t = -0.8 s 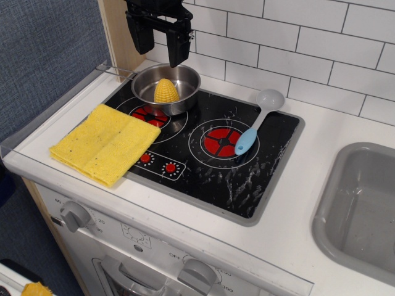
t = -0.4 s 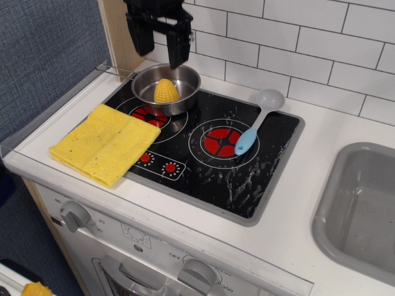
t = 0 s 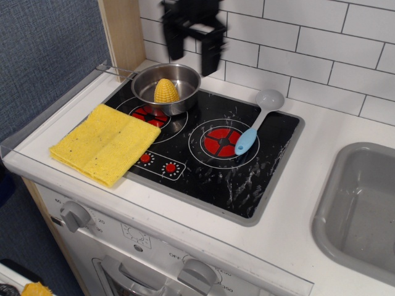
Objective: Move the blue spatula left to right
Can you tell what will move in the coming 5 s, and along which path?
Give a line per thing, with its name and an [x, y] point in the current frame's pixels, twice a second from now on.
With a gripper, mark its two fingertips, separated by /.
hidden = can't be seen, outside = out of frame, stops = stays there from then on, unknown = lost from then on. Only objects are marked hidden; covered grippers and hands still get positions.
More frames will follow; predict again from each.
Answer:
grey spoon with blue handle: [259, 121] [259, 121] [259, 121] [259, 121] [257, 120] [254, 118] [250, 111] [246, 104] [184, 97] [134, 107] [124, 119]
black robot gripper: [176, 59]/[209, 75] [236, 69]/[272, 89] [230, 96]/[267, 115] [223, 122]/[262, 140] [217, 128]/[255, 146] [212, 128]/[247, 144] [213, 126]/[239, 138] [213, 124]/[231, 131] [150, 125]/[167, 134] [102, 137]/[121, 146] [92, 135]/[117, 148]

